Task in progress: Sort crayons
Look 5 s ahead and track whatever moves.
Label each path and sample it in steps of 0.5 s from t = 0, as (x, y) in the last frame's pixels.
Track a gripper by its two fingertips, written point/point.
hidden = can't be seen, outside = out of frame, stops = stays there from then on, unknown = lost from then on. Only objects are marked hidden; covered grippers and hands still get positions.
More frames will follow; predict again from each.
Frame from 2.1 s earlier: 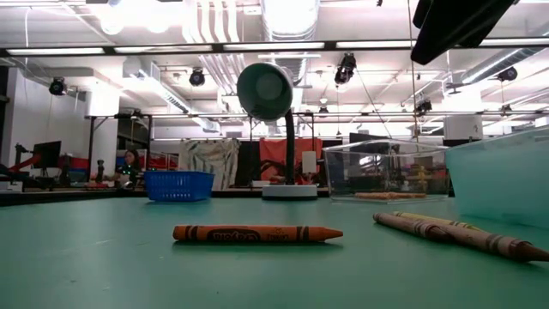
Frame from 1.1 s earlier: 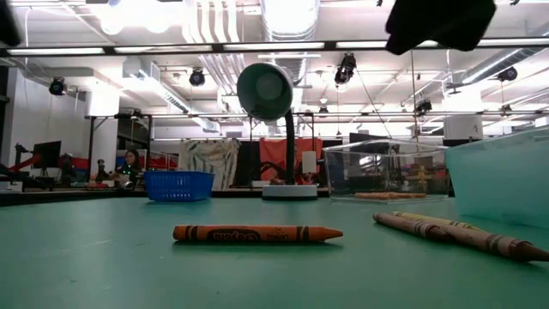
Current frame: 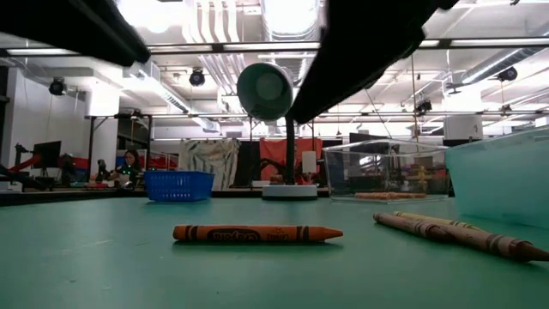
orange crayon: (258, 233) (258, 233) (256, 231) (254, 228) (287, 190) (330, 143) (367, 115) (380, 159) (390, 195) stops
robot's left gripper: (146, 60)/(136, 63) (153, 8)/(143, 5) outside outside outside outside outside outside outside outside outside
robot's right gripper: (296, 121)/(296, 123) (234, 162)/(239, 161) (236, 236)/(243, 222) (233, 237)/(233, 236) (269, 113)/(270, 113) (328, 70)/(328, 70) (365, 113)/(365, 113) (390, 147)/(390, 147) (391, 163)/(393, 163) (369, 138)/(373, 137) (352, 88)/(355, 90)

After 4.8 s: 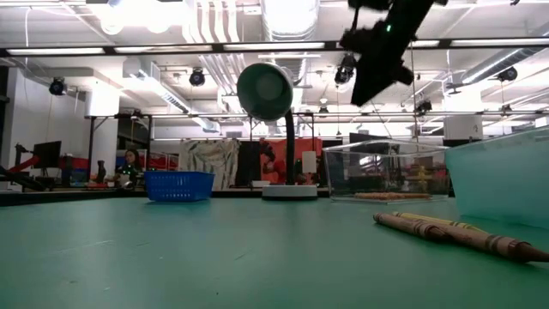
robot's left gripper: outside outside outside (304, 45)/(296, 50) (370, 119)/(359, 127) (391, 166)/(367, 185) (397, 201)/(374, 219) (389, 210)/(366, 226) (386, 212)/(362, 228) (375, 220)/(364, 227) (372, 224)/(360, 231)
robot's right gripper: (354, 104)/(358, 105) (364, 79)/(366, 83) (461, 38)/(458, 46) (519, 30)/(513, 40) (500, 29)/(496, 37) (490, 29)/(487, 38) (493, 41)/(490, 49) (495, 48)/(492, 56) stops

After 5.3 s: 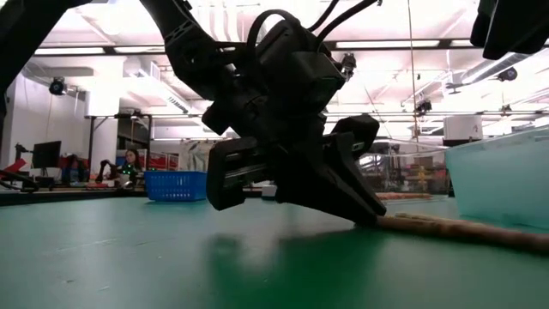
brown crayon: (407, 226) (372, 226) (321, 225) (316, 226) (316, 226) (316, 226) (314, 225) (313, 225) (320, 224) (280, 150) (230, 126)
brown crayon: (492, 237) (510, 226) (523, 224) stops
yellow crayon: (446, 224) (494, 222) (509, 221) stops
robot's left gripper: (360, 232)/(357, 233) (323, 216)/(323, 216) (259, 157)/(259, 157) (227, 93)/(227, 93) (279, 117)/(270, 118) (292, 168)/(272, 169) (291, 208)/(265, 212) (296, 206)/(277, 211) (288, 224)/(285, 224) (272, 171)/(272, 171) (195, 101)/(195, 101)
robot's right gripper: (495, 49)/(493, 56) (493, 42)/(490, 50) (484, 44)/(481, 52) (464, 48)/(462, 54) (461, 47)/(459, 53) (457, 41)/(455, 48) (456, 39)/(454, 46) (449, 39)/(447, 46) stops

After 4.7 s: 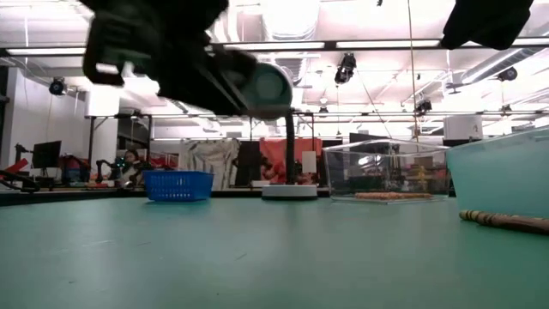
brown crayon: (260, 112) (210, 135) (171, 157) (178, 168) hidden hidden hidden hidden hidden hidden hidden
robot's left gripper: (243, 117)/(243, 117) (176, 108)/(176, 108) (164, 151)/(164, 151) (173, 158)/(174, 159) (186, 138)/(188, 138) (216, 73)/(216, 71) (219, 23)/(219, 21) (219, 25)/(219, 23) (218, 28)/(219, 26) stops
robot's right gripper: (448, 40)/(447, 47) (443, 40)/(441, 47) (439, 41)/(438, 47) (439, 41)/(438, 47) (416, 49)/(418, 55) (384, 76)/(387, 80) (392, 132)/(393, 134) (451, 153)/(449, 153) (471, 166)/(468, 165) (456, 216)/(451, 214) (469, 197)/(464, 196)

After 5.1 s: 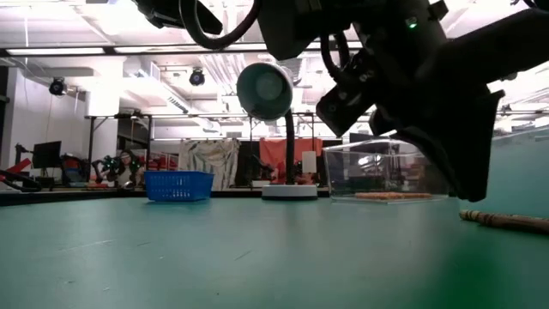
brown crayon: (523, 224) (520, 224) (517, 223) (514, 223) (523, 224) (532, 225) (534, 225) (531, 225) (503, 227) (435, 204) (319, 86)
robot's left gripper: (218, 30)/(218, 28) (218, 30)/(218, 28) (218, 30)/(218, 28) (218, 31)/(218, 29) (217, 35)/(217, 34) (216, 36)/(217, 34) (216, 36)/(217, 34) (216, 36)/(217, 35) (216, 37)/(216, 36) (221, 35)/(221, 34) (215, 9)/(213, 6)
robot's right gripper: (475, 197)/(469, 196) (494, 207)/(487, 205) (461, 214)/(456, 211) (468, 199)/(465, 196) (466, 208)/(461, 203) (481, 231)/(476, 224) (500, 207)/(480, 206) outside/(501, 211) (518, 240)/(469, 231) (432, 227)/(431, 226) (319, 84)/(319, 84)

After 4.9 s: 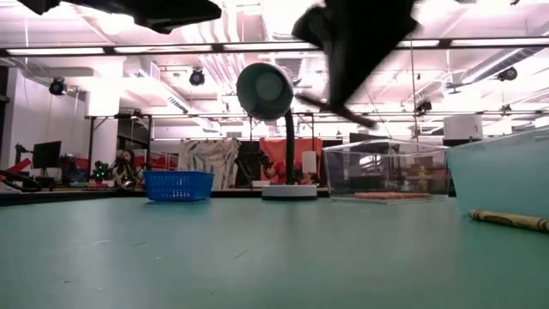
brown crayon: (335, 111) (270, 10) hidden hidden hidden (199, 26) (193, 70) (185, 123) hidden hidden hidden
robot's left gripper: (218, 13)/(216, 11) outside outside outside outside (228, 19)/(228, 18) (182, 86)/(182, 86) (172, 142)/(172, 142) (175, 154)/(176, 154) (177, 146)/(180, 146) (187, 102)/(189, 102)
robot's right gripper: (340, 115)/(340, 115) outside outside outside outside outside outside outside outside outside (290, 18)/(297, 35)

